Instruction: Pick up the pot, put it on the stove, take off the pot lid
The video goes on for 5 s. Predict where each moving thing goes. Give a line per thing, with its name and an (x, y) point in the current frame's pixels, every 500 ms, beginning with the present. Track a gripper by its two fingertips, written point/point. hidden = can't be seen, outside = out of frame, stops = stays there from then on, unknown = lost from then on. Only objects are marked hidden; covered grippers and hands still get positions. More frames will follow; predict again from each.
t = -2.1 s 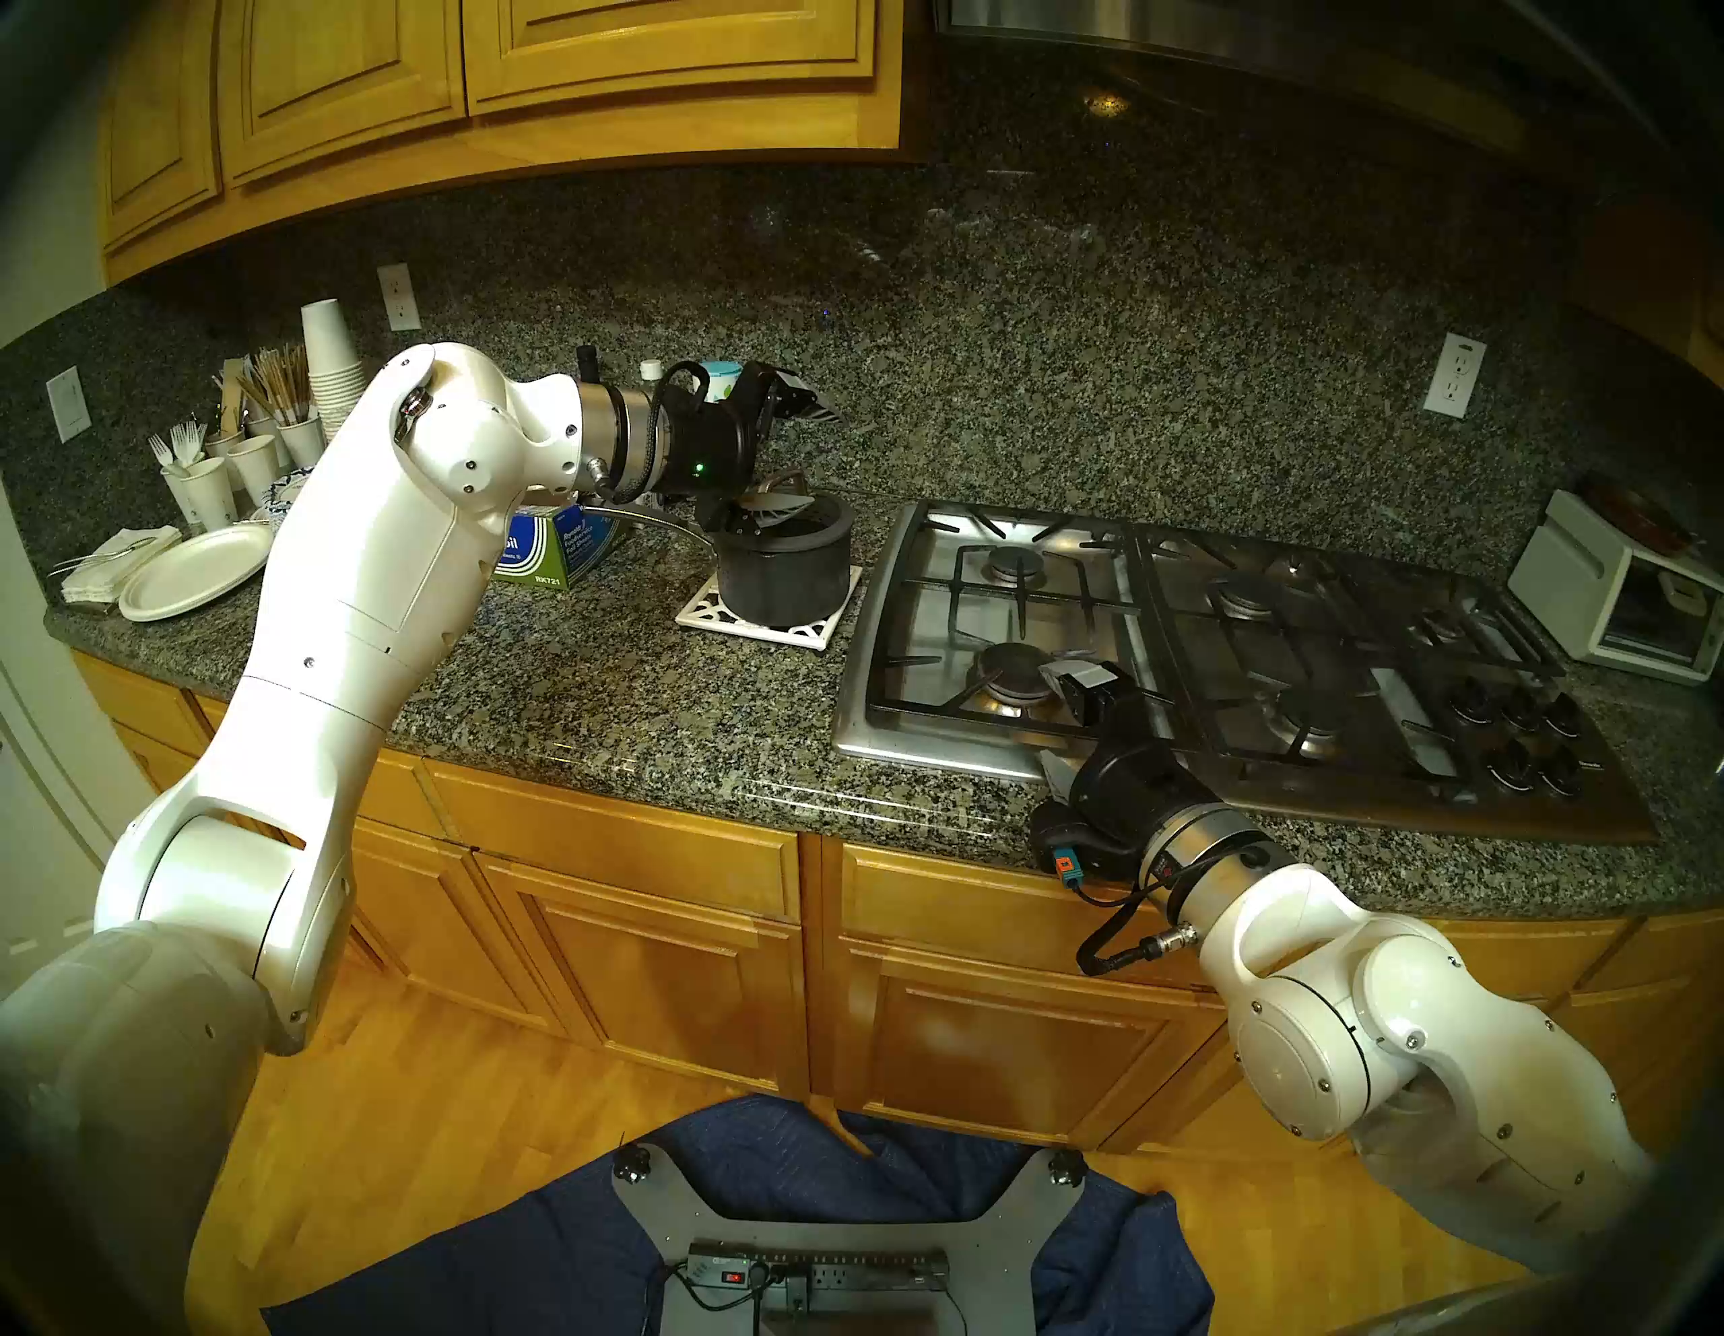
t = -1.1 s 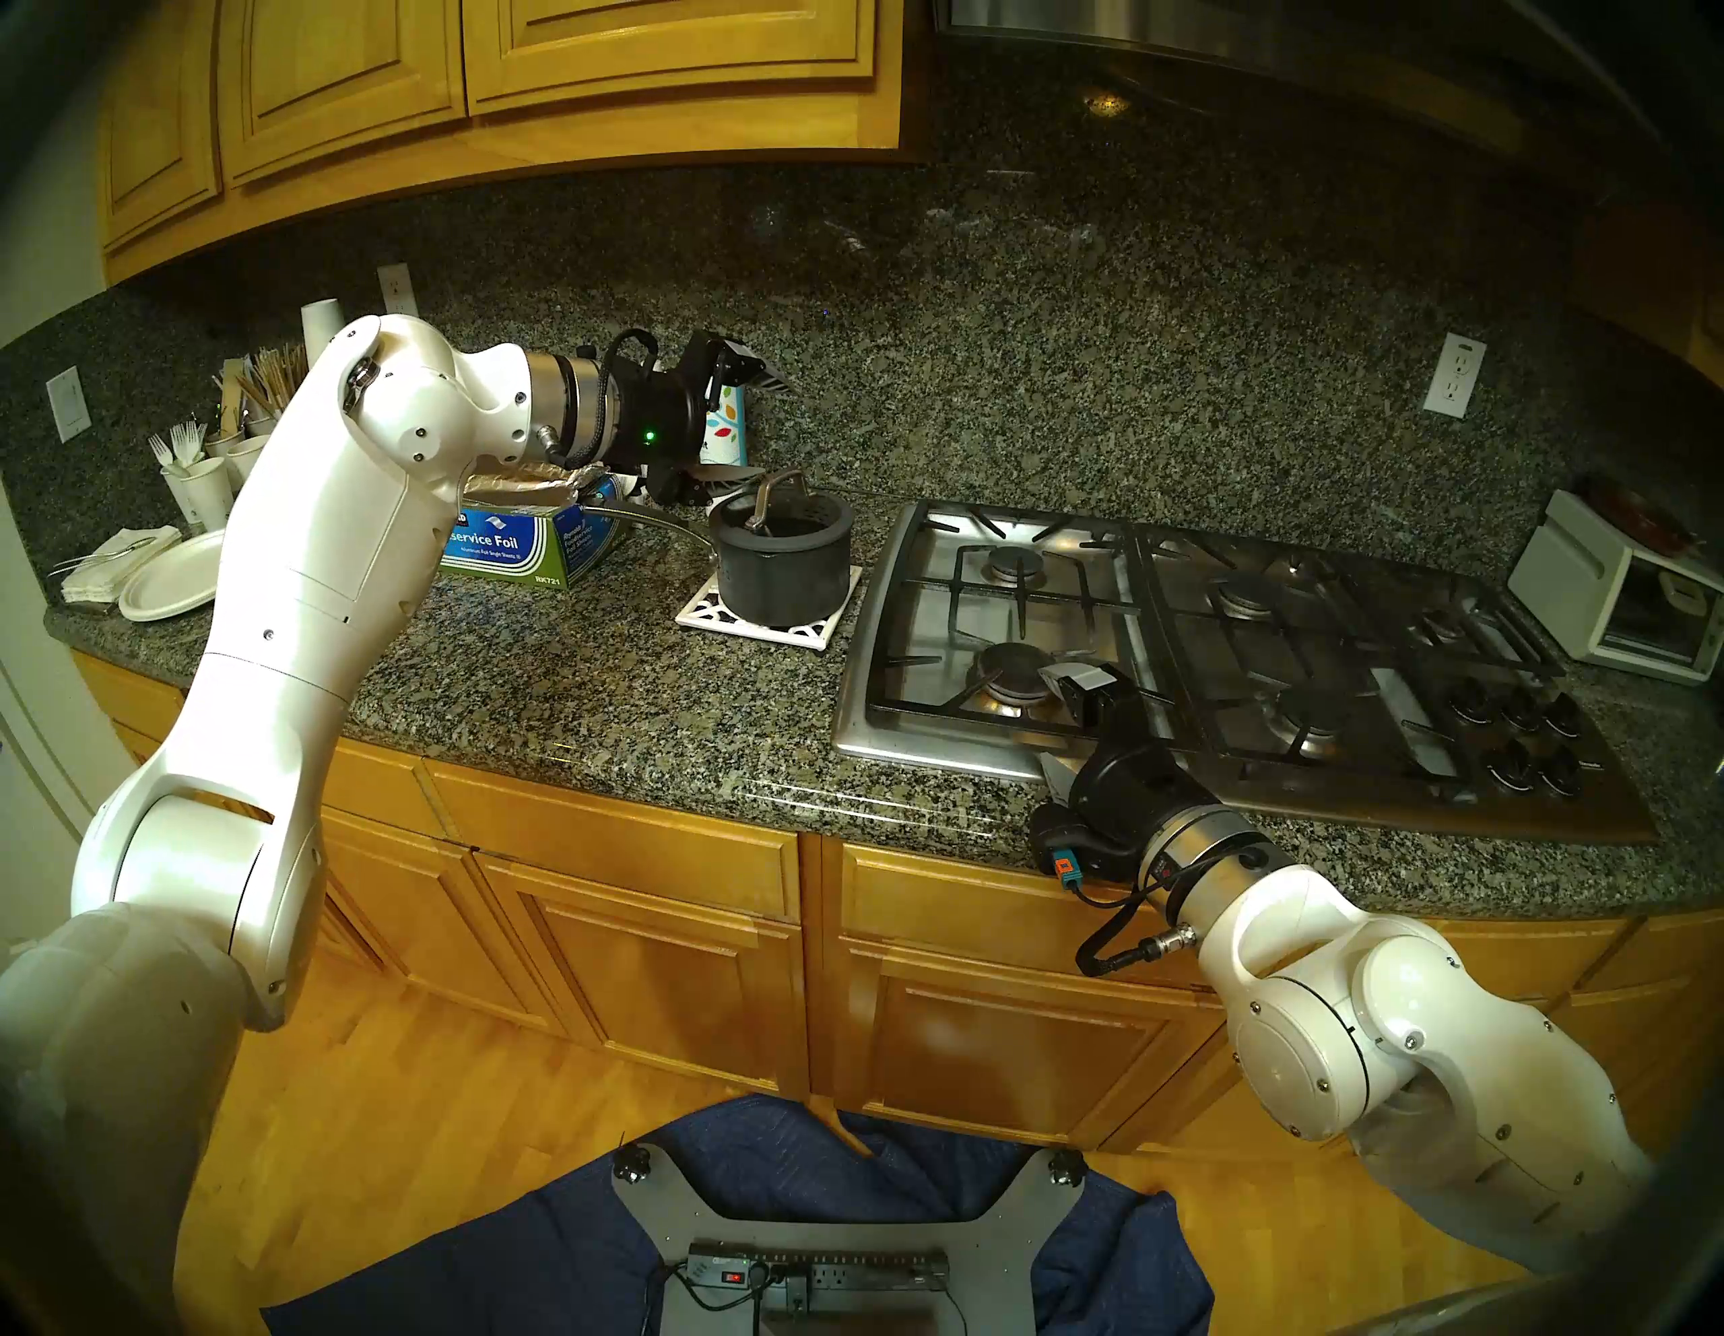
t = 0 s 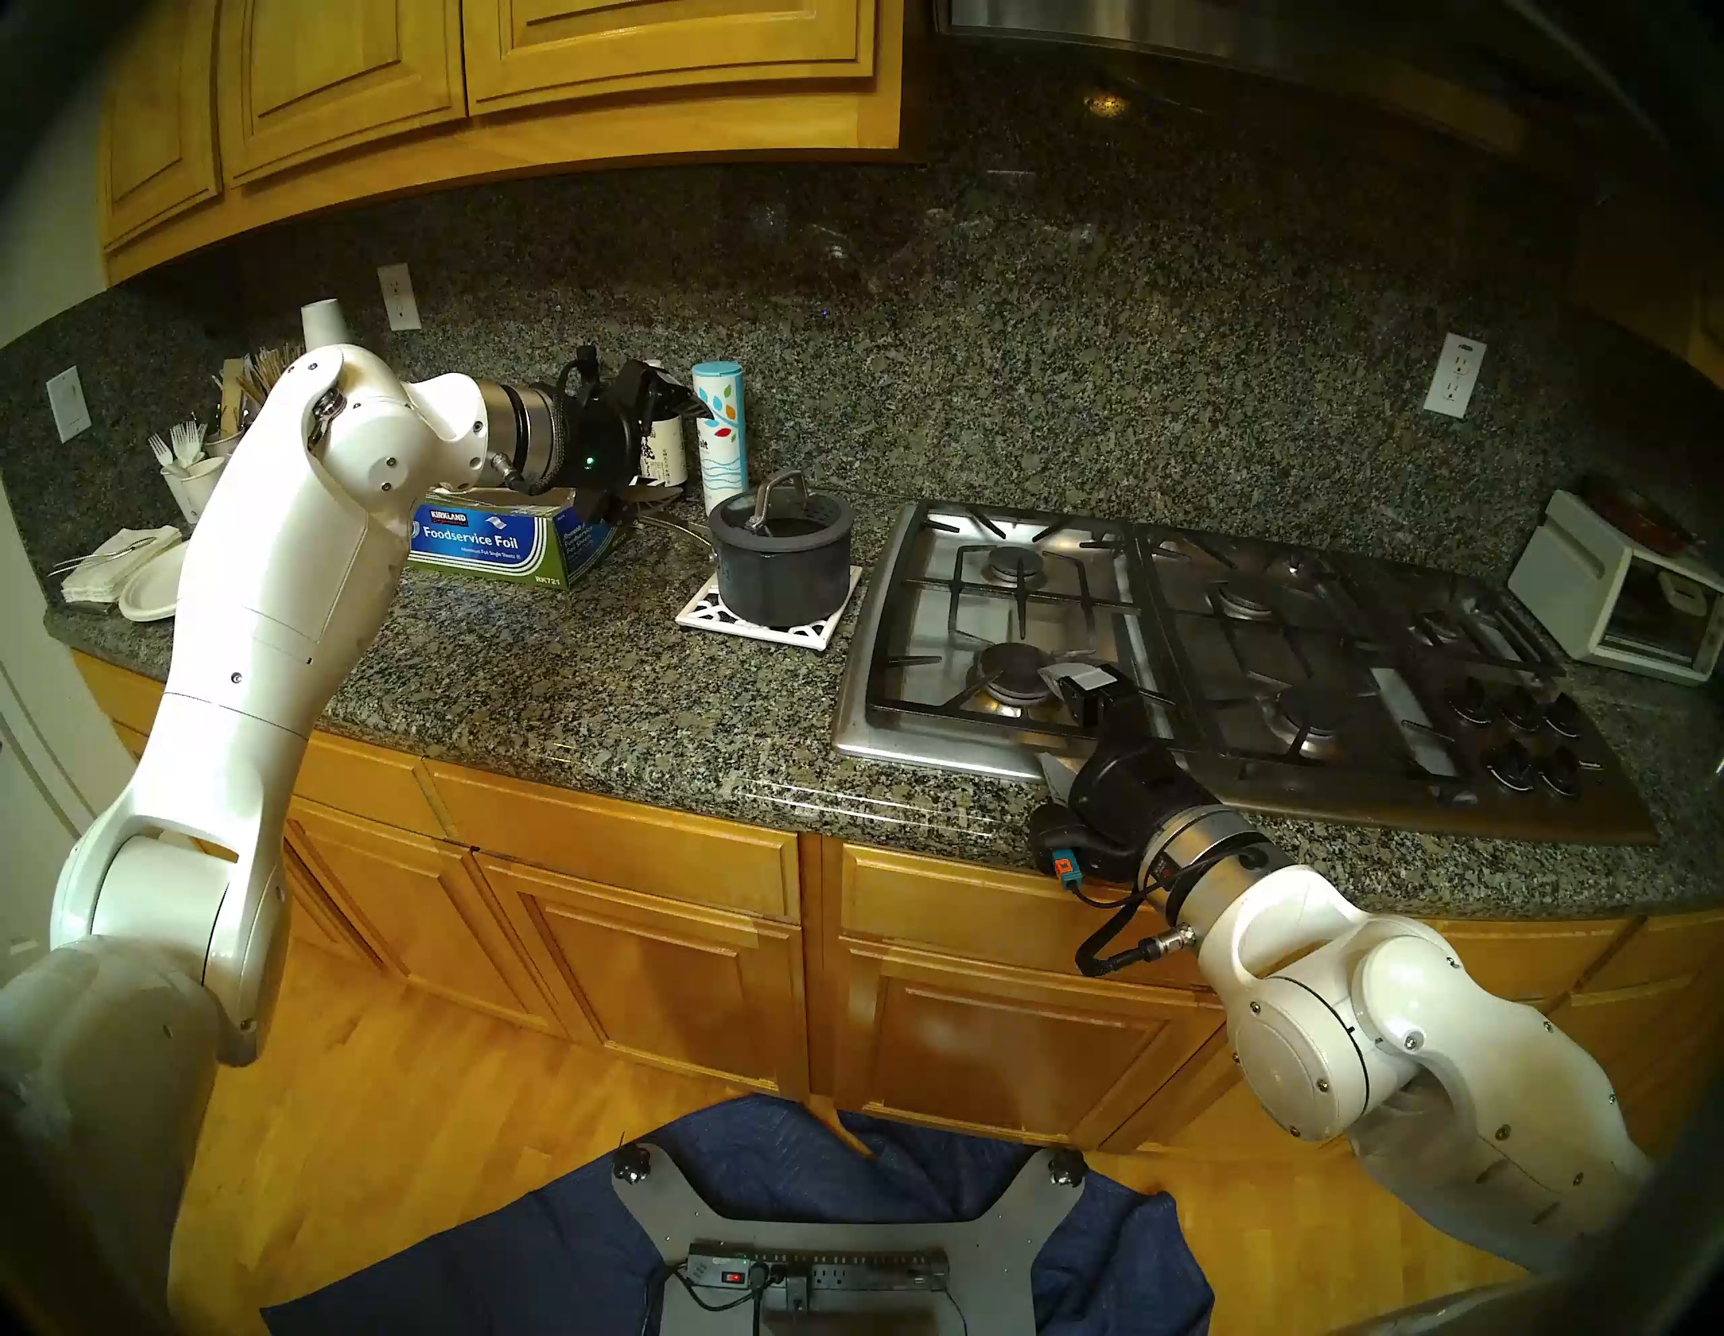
robot's left gripper: (649, 481)/(680, 406) (652, 493)/(672, 414) (641, 519)/(663, 444) (645, 532)/(662, 458) (647, 541)/(662, 467) (651, 541)/(666, 469) (660, 540)/(674, 468) (665, 540)/(679, 469) stops

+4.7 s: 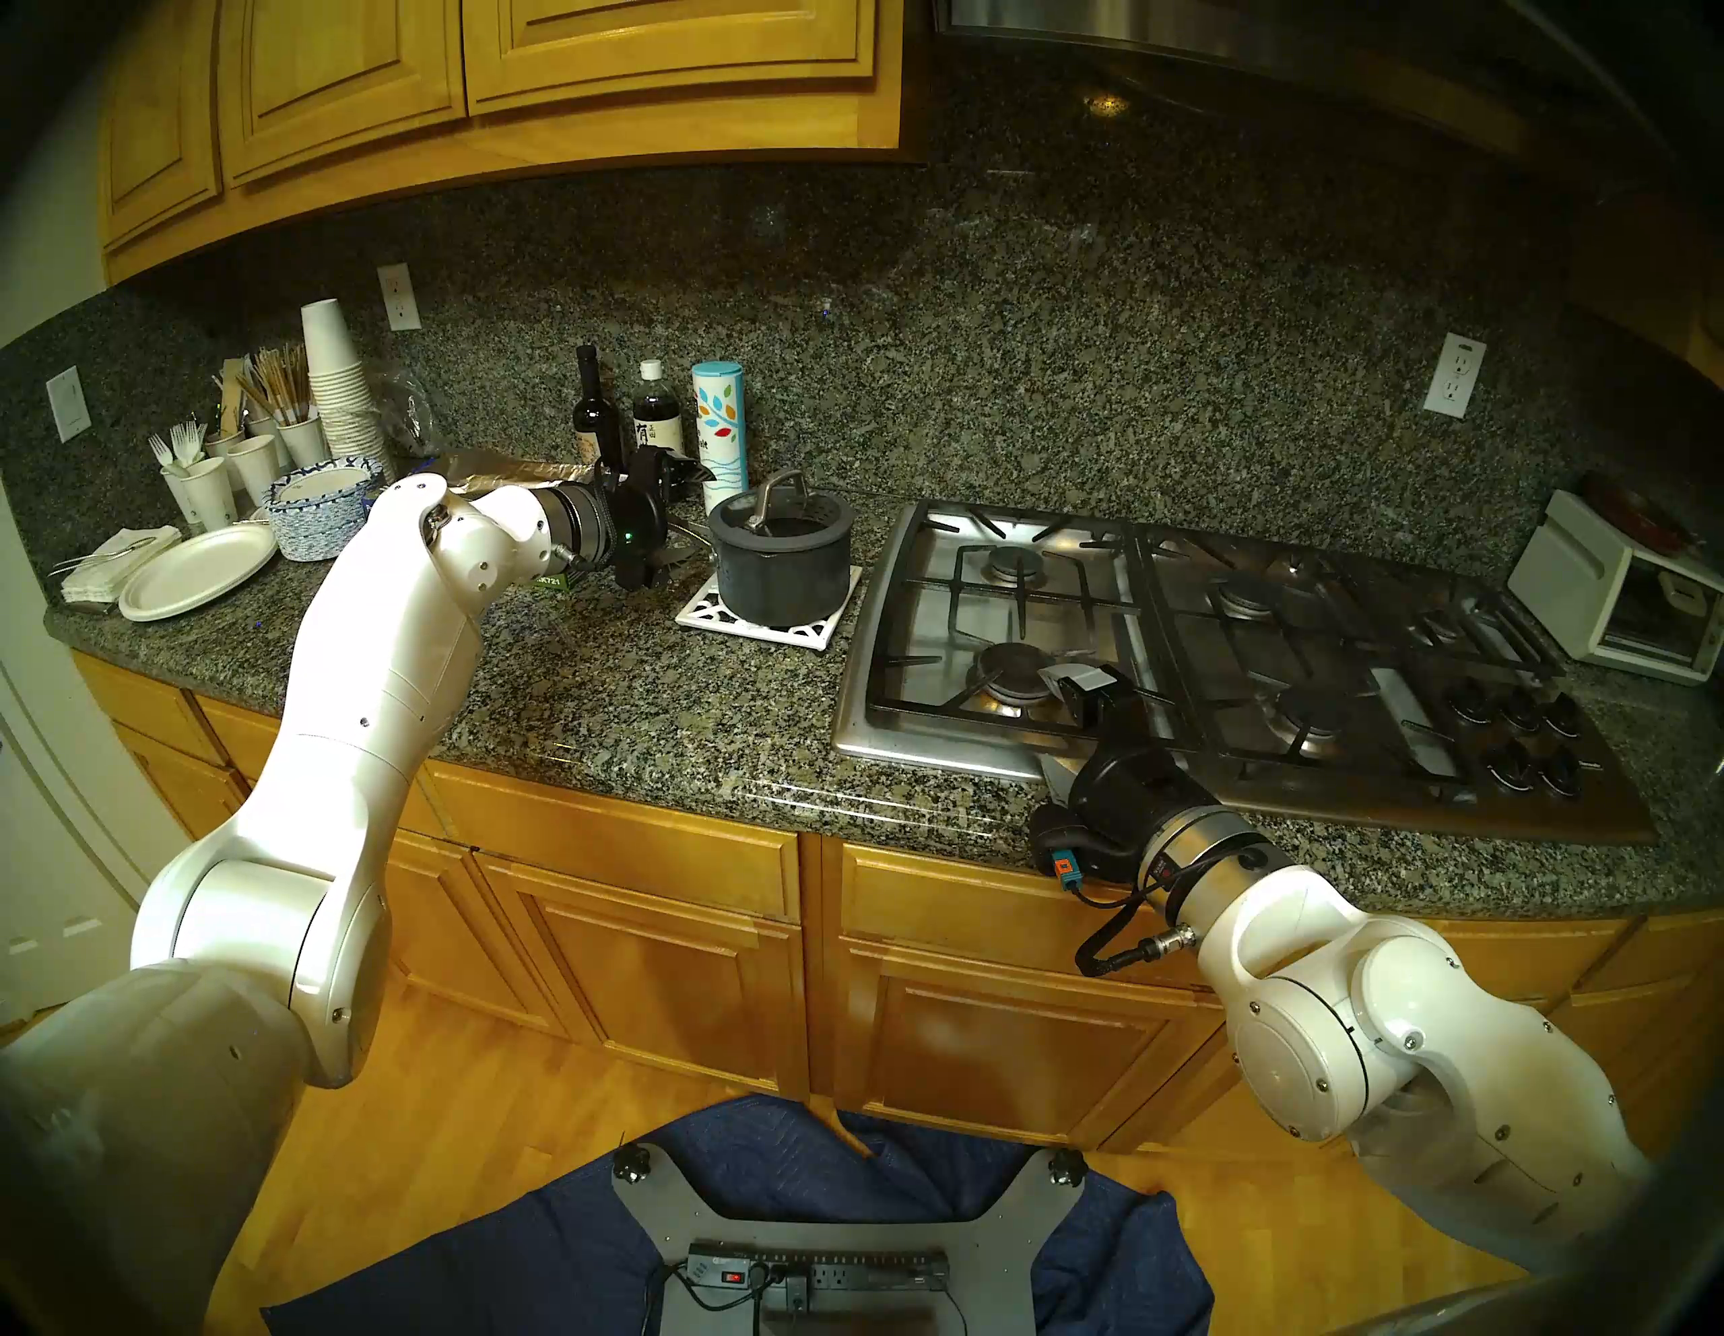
dark gray saucepan: (781, 566) (781, 566) (781, 566) (784, 566) (780, 563) (776, 560) (774, 557) (777, 554) (780, 551) (796, 543) (820, 531)
glass pot lid with metal handle: (781, 514) (781, 514) (781, 514) (784, 514) (781, 512) (778, 509) (776, 506) (780, 501) (783, 497) (799, 488) (824, 476)
robot's left gripper: (674, 545)/(689, 475) (676, 544)/(691, 475) (680, 522)/(680, 519) (681, 519)/(681, 516) (683, 512)/(683, 509) (677, 505)/(677, 502) (671, 504)/(670, 501) (675, 497)/(674, 494) (677, 492)/(677, 489) (677, 484)/(677, 482) (693, 471)/(693, 468)

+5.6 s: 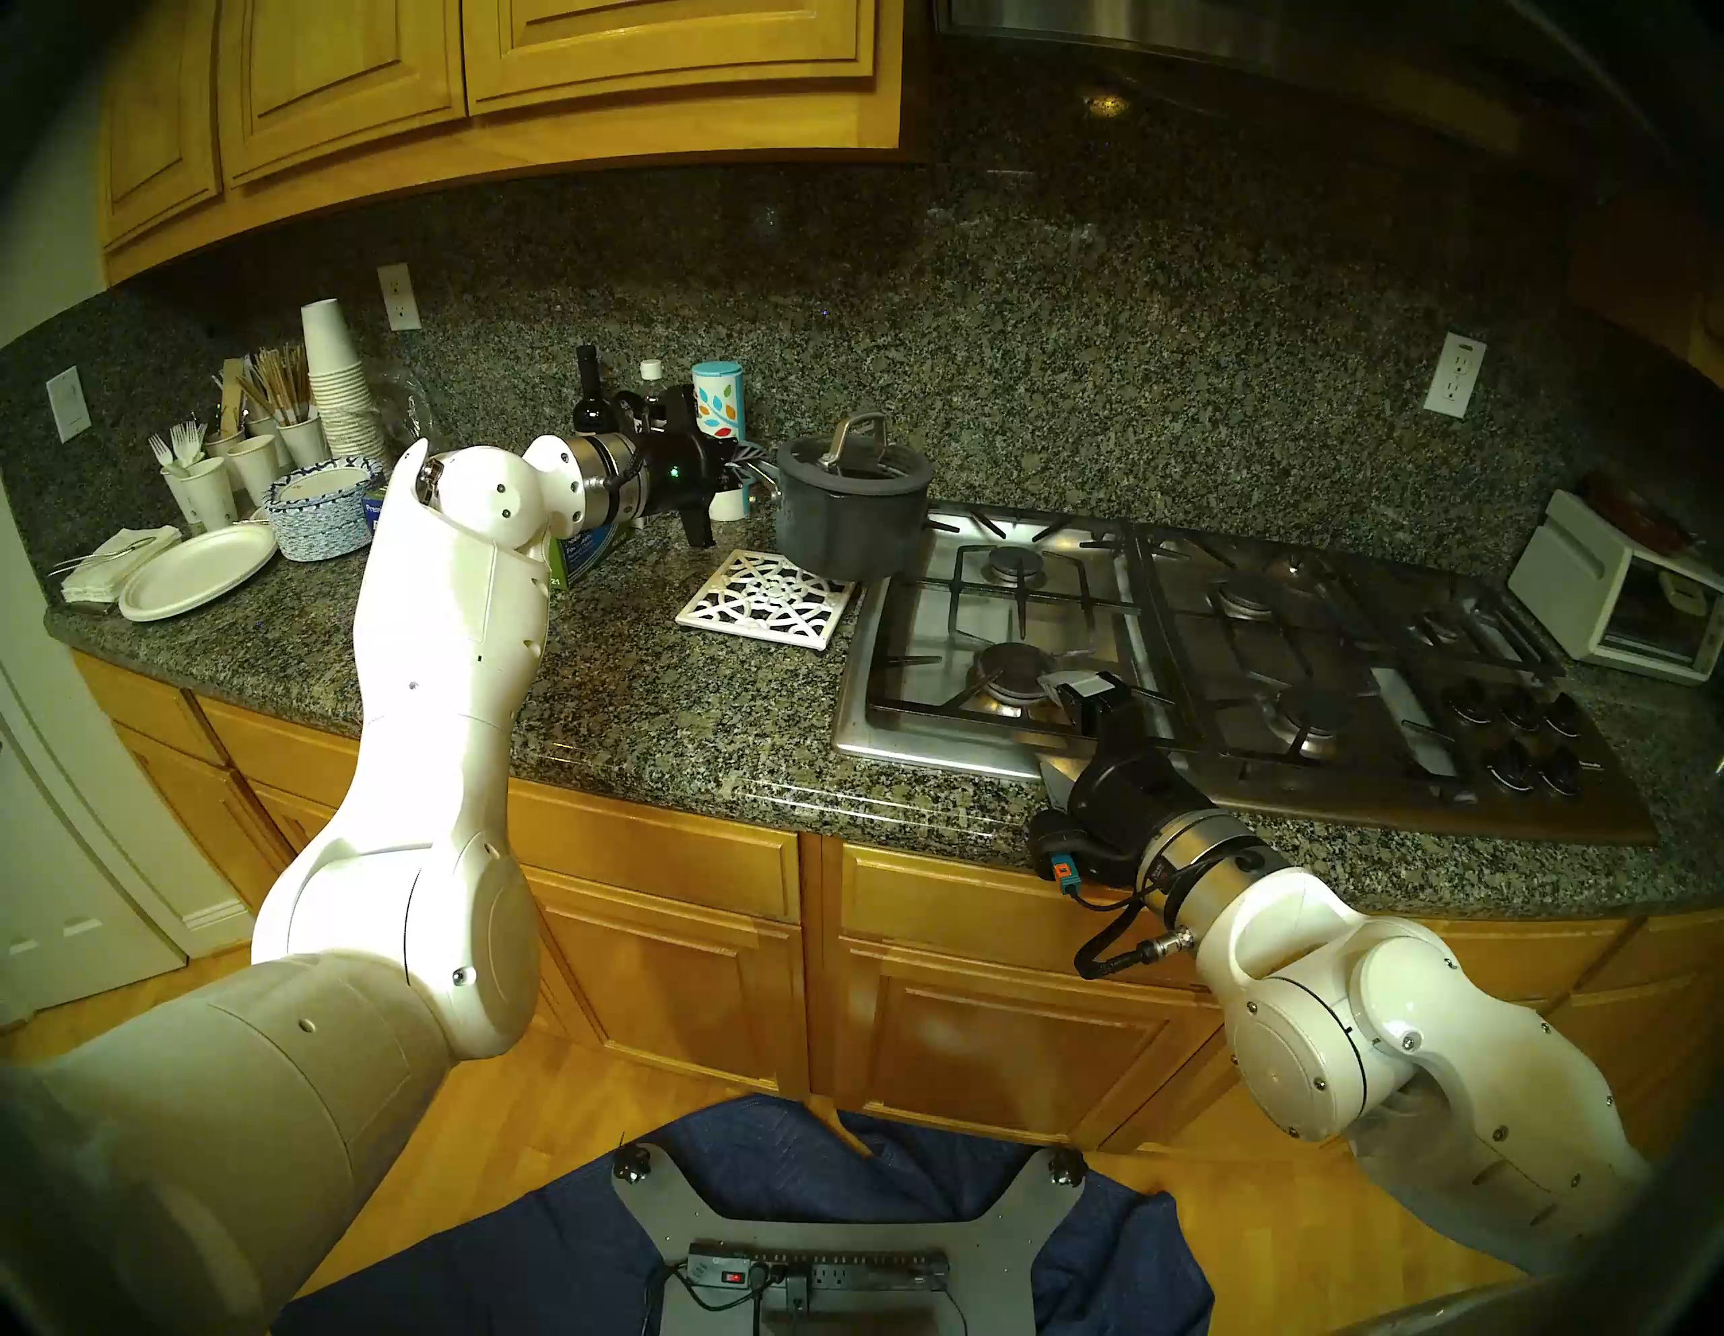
dark gray saucepan: (849, 517) (895, 526) (936, 543) (971, 563) (1001, 578) (1020, 597) (1029, 606) stops
glass pot lid with metal handle: (854, 461) (904, 466) (948, 481) (984, 500) (1014, 514) (1033, 536) (1042, 547) (1051, 558) (1053, 554) stops
robot's left gripper: (738, 456)/(737, 453) (786, 456)/(785, 453) (827, 466)/(827, 463) (862, 483)/(862, 480) (892, 494)/(892, 491) (914, 517)/(914, 514) (934, 541)/(934, 538) (936, 543)/(937, 540) (941, 540)/(941, 537) (940, 522)/(940, 519) (930, 534)/(930, 531)

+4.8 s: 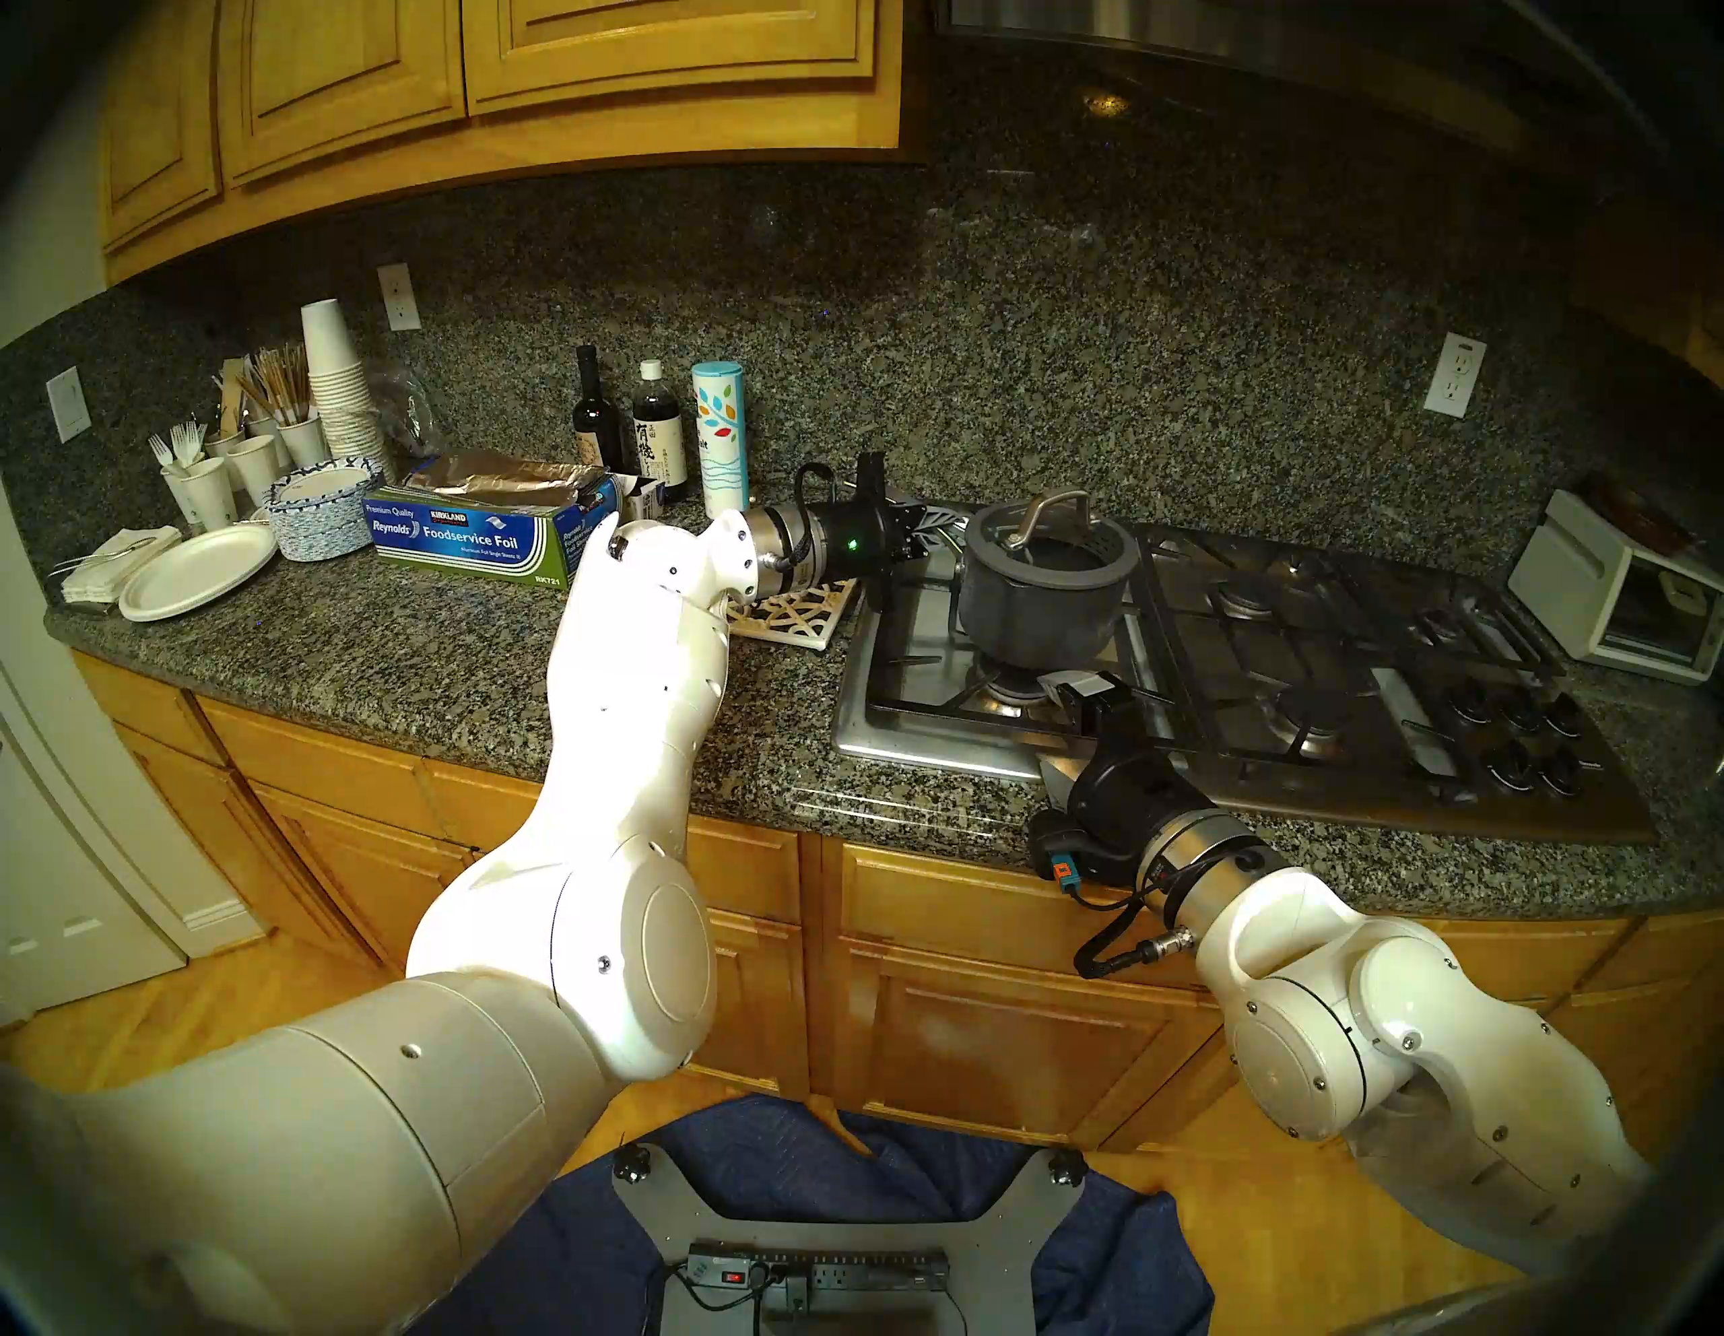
robot's left gripper: (933, 522)/(933, 519) (930, 549)/(930, 545) (936, 547)/(936, 544) (940, 553)/(941, 472) (922, 548)/(925, 467) (903, 551)/(908, 470) (888, 560)/(893, 478) (891, 574)/(896, 492) (877, 576)/(883, 494) (858, 562)/(863, 477) (847, 571)/(854, 484)

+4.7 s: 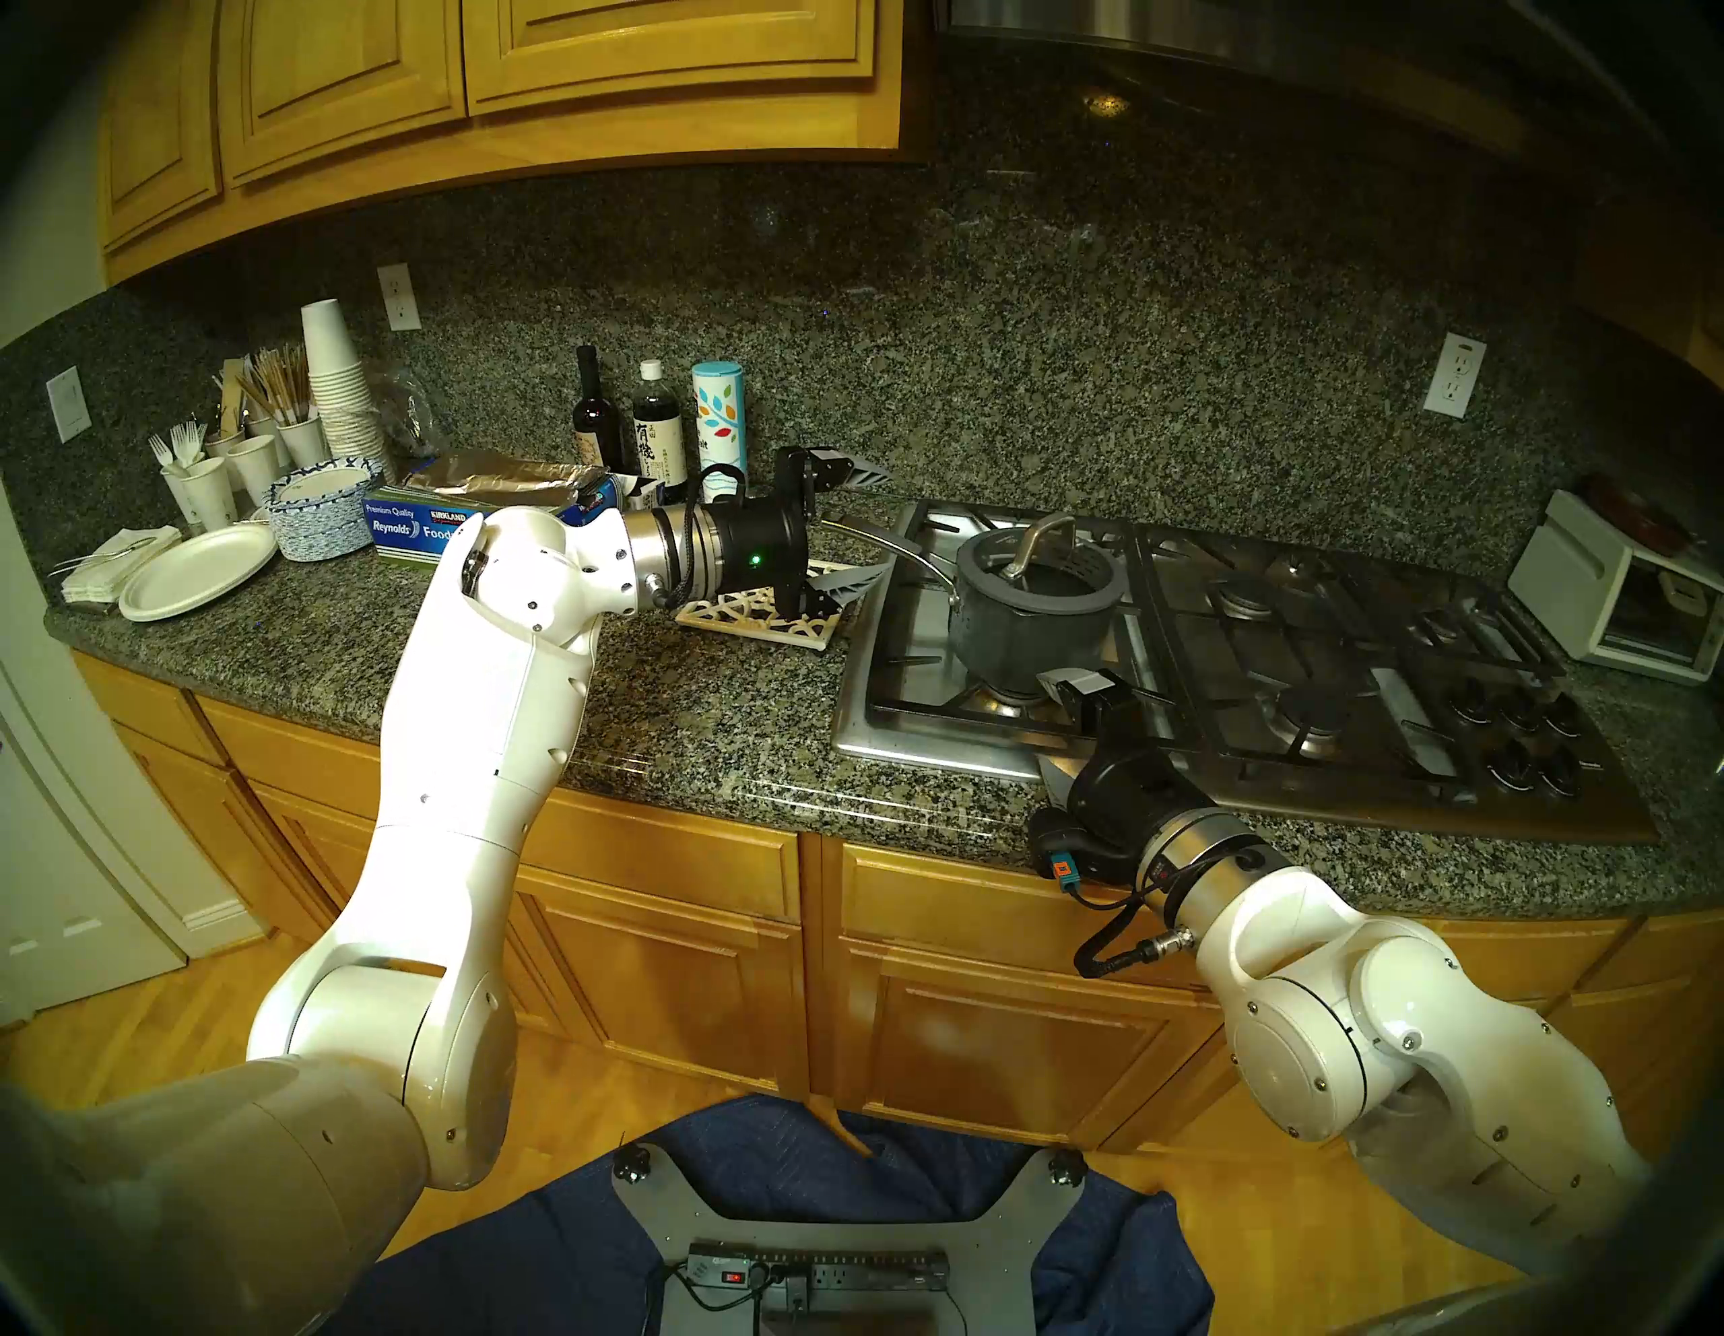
robot's right gripper: (1069, 700)/(1068, 784) (1069, 700)/(1068, 784) (1066, 697)/(1065, 782) (1082, 681)/(1081, 766) (1102, 599)/(1096, 686) (1143, 525)/(1125, 619) (1207, 465)/(1176, 566) (1220, 464)/(1190, 571) (1219, 470)/(1191, 581) stops

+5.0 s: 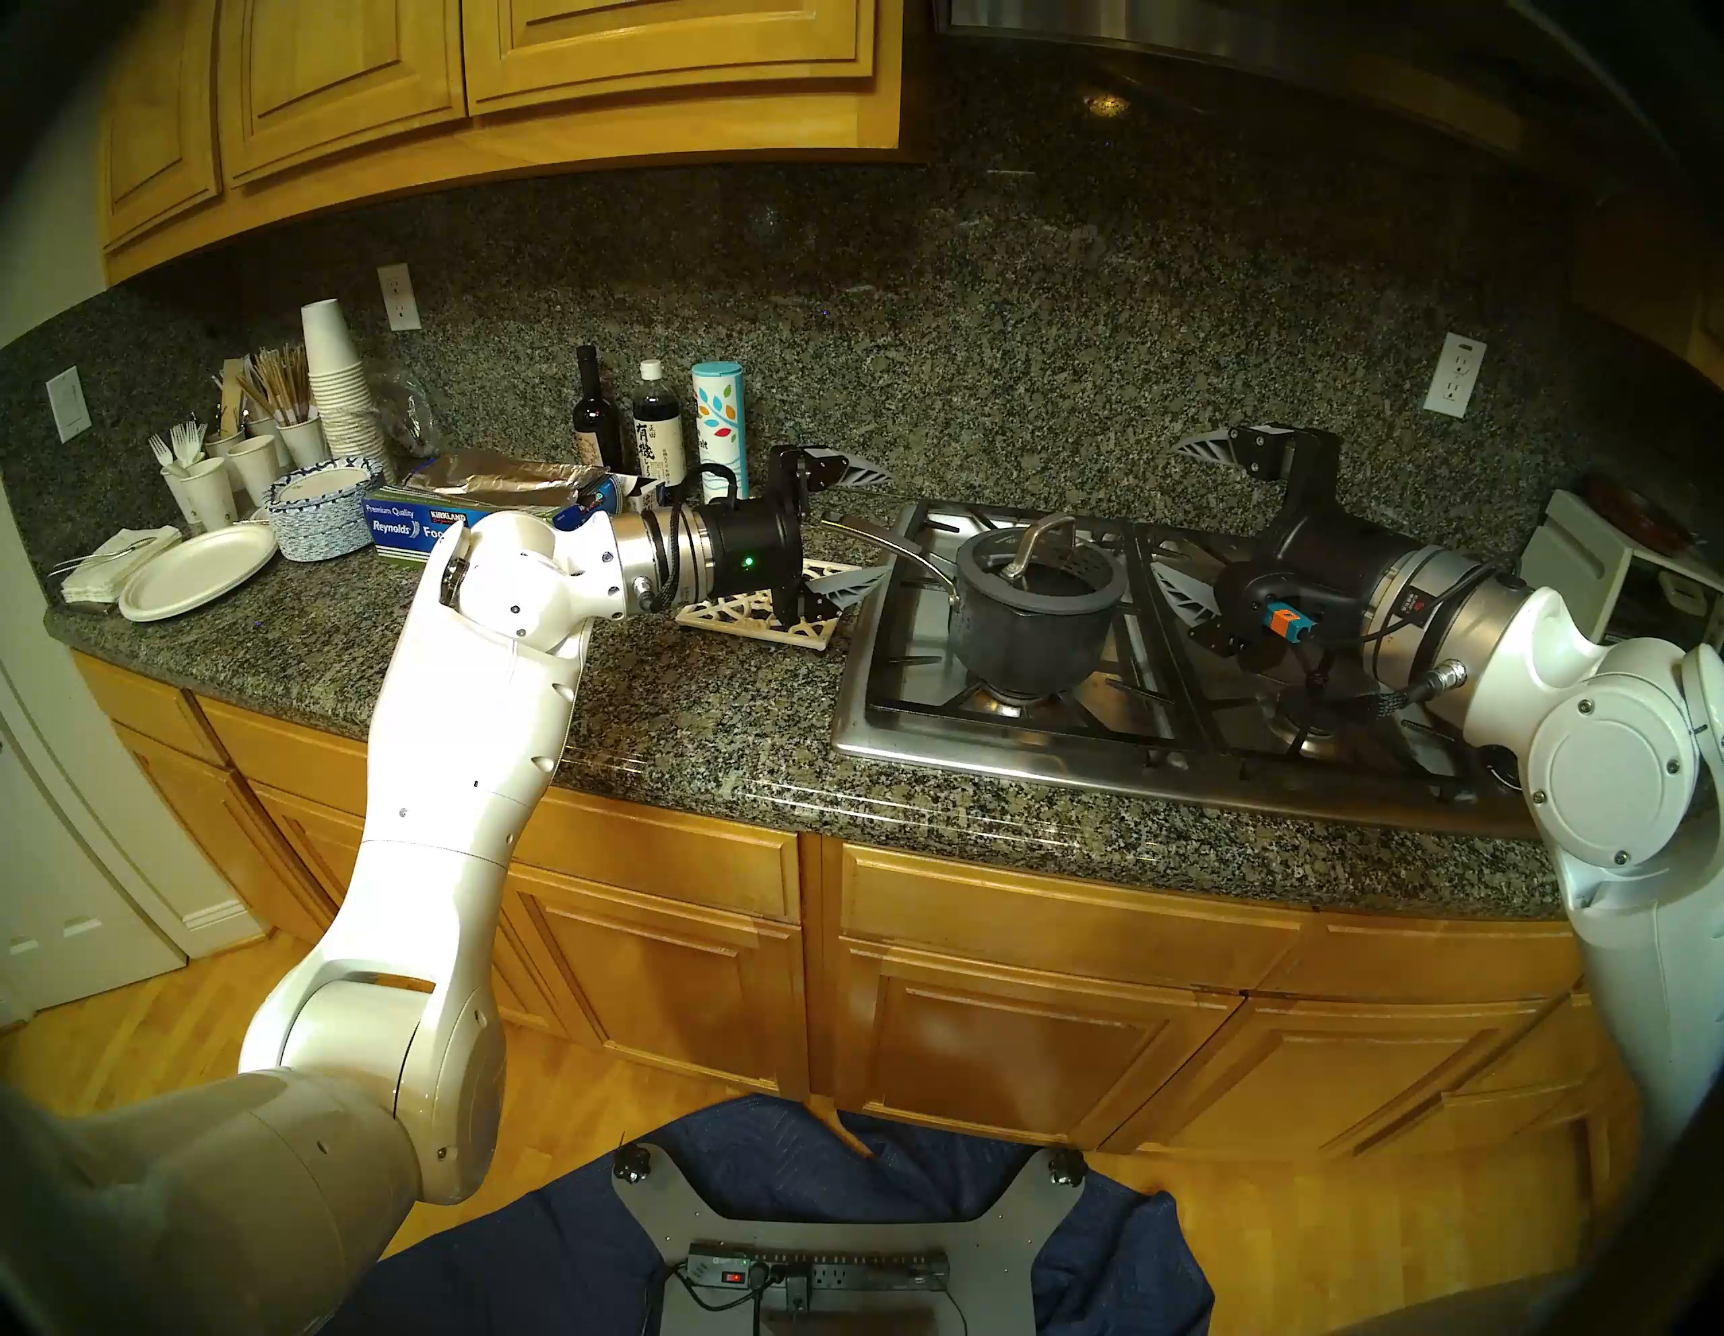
robot's right gripper: (1225, 467)/(1200, 581) (1174, 482)/(1156, 593) (1166, 472)/(1149, 579) (1152, 473)/(1139, 575) (1149, 453)/(1136, 556) (1149, 447)/(1135, 551) (1142, 455)/(1130, 556) (1127, 460)/(1120, 561) (1123, 456)/(1119, 554) (1101, 450)/(1100, 546) (1089, 439)/(1090, 533)

